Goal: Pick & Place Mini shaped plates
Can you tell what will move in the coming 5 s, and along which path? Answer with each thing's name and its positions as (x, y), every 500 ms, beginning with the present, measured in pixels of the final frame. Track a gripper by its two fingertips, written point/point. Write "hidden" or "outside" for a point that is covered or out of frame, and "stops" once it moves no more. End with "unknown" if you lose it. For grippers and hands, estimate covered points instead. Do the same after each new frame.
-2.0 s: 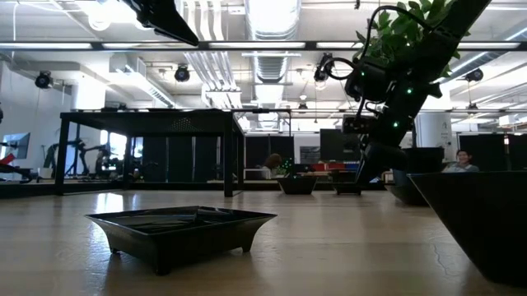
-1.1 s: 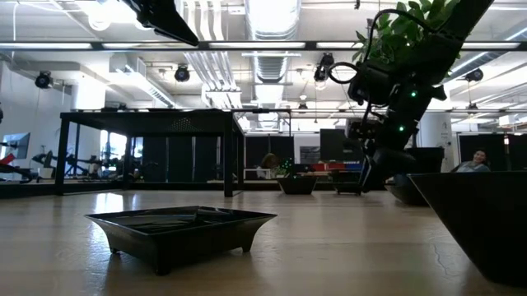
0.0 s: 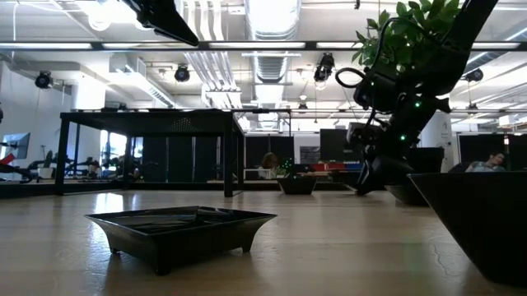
small black footed square dish: (348, 188) (350, 188) (338, 171) (308, 122) (284, 89) (272, 76) (271, 76) (268, 75) (267, 72) (262, 74) (254, 74)
robot's left gripper: (196, 44)/(196, 43) (196, 44)/(196, 43) (197, 45)/(197, 43) (207, 64)/(205, 64) (236, 63)/(233, 65) (248, 68)/(246, 71) (252, 68)/(250, 71) (251, 65)/(248, 69) (252, 72)/(250, 76) (249, 76)/(249, 76) (243, 82)/(243, 82)
robot's right gripper: (359, 196)/(358, 192) (356, 196)/(356, 195) (340, 173)/(340, 173) (314, 122)/(314, 122) (295, 88)/(295, 88) (283, 77)/(283, 77) (281, 77)/(281, 77) (281, 77)/(281, 77) (278, 74)/(278, 74) (277, 74)/(277, 73) (281, 72)/(274, 64)

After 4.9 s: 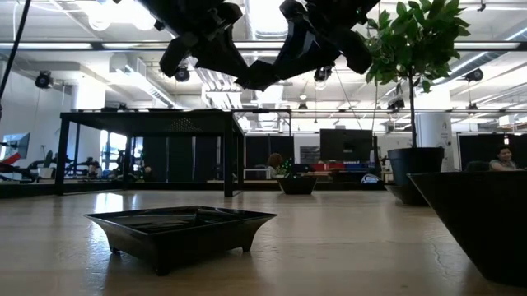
small black footed square dish: (258, 76) (239, 69) (184, 73) (173, 96) (170, 98) (166, 101) (163, 103) stops
robot's left gripper: (246, 79)/(246, 79) (228, 69)/(228, 69) (179, 71)/(179, 71) (168, 93)/(168, 93) (163, 103)/(163, 103) (162, 95)/(162, 95) (159, 99)/(159, 99) (159, 98)/(159, 98) (160, 95)/(159, 98) (168, 82)/(167, 84) (163, 96)/(162, 99)
robot's right gripper: (281, 76)/(274, 70) (280, 51)/(276, 44) (284, 37)/(281, 32) stops

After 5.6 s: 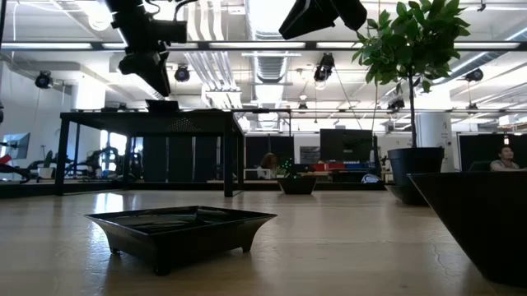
robot's left gripper: (167, 91)/(166, 94) (170, 95)/(170, 98) (169, 98)/(168, 101) (164, 74)/(163, 77) (99, 59)/(94, 55) outside outside outside outside outside outside
robot's right gripper: (284, 37)/(281, 33) (284, 37)/(281, 33) (284, 37)/(281, 34) (294, 25)/(292, 23) (304, 29)/(300, 28) (305, 20)/(300, 21) stops

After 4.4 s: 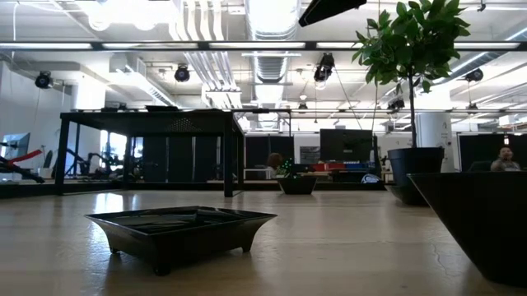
round black mini bowl: hidden hidden hidden hidden (138, 37) (142, 42) (142, 79) (148, 91) (151, 99) (151, 104) (157, 110)
robot's left gripper: outside outside outside (81, 52)/(81, 52) (134, 37)/(134, 37) (141, 37)/(141, 37) (147, 70)/(147, 70) (164, 82)/(164, 82) (159, 92)/(159, 92) stops

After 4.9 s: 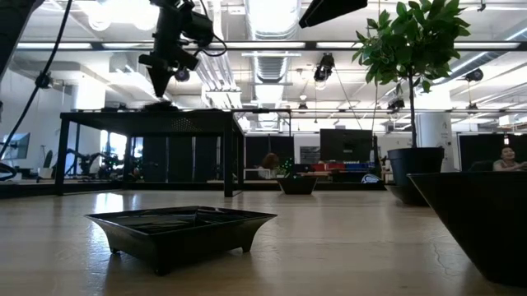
deep black square bowl: (297, 186) (297, 186) (297, 186) (297, 186) (297, 186) (297, 186) (297, 186) (297, 186) (298, 184) (300, 181) (296, 156)
robot's left gripper: (157, 94)/(157, 94) (161, 91)/(159, 92) (172, 67)/(172, 67) (181, 21)/(181, 21) (173, 33)/(173, 33) (157, 44)/(157, 44) (160, 49)/(160, 49) stops
robot's right gripper: (308, 24)/(302, 25) (308, 24)/(302, 25) (311, 17)/(305, 18) (322, 27)/(317, 29) (325, 68)/(321, 68) (322, 120)/(322, 119) (321, 162)/(321, 159) (301, 179)/(300, 176) (298, 184)/(298, 181) (301, 185)/(301, 185) (300, 161)/(300, 161)

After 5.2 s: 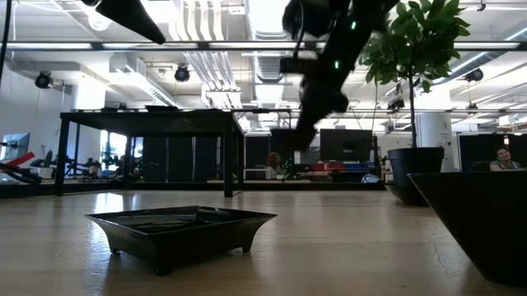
deep black square bowl: (292, 140) (286, 61) (258, 36) (252, 38) (246, 39) (243, 40) (245, 39) (246, 38) (247, 36) (246, 34) (245, 32)
robot's left gripper: (163, 42)/(163, 42) (175, 5)/(175, 5) outside outside outside outside (213, 7)/(220, 4) (216, 24)/(223, 22) (222, 25)/(228, 22) stops
robot's right gripper: (296, 135)/(296, 135) (287, 58)/(287, 58) (257, 35)/(257, 35) (253, 49)/(253, 49) (249, 46)/(249, 46) (248, 42)/(248, 42) (252, 43)/(252, 43) (253, 40)/(253, 40) (252, 38)/(252, 38) (250, 34)/(250, 34) (249, 32)/(249, 32)

